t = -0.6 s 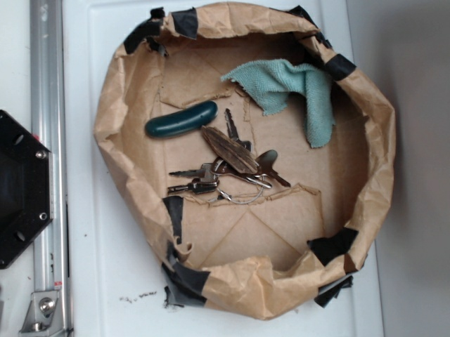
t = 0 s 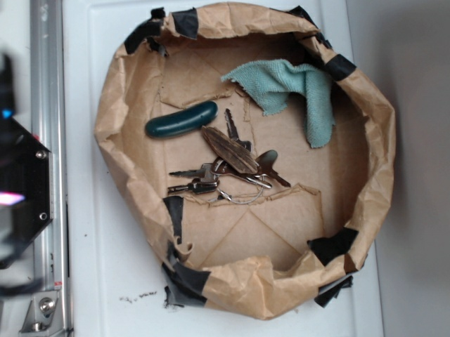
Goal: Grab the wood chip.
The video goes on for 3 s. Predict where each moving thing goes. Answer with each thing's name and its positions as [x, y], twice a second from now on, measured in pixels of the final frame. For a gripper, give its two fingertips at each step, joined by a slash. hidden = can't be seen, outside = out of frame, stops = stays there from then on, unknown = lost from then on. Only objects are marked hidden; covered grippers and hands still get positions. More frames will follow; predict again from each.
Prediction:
black robot gripper: outside outside [210, 168]/[229, 121] [215, 168]/[233, 126] [225, 167]/[240, 135] [243, 160]/[255, 134] [253, 156]/[263, 133]

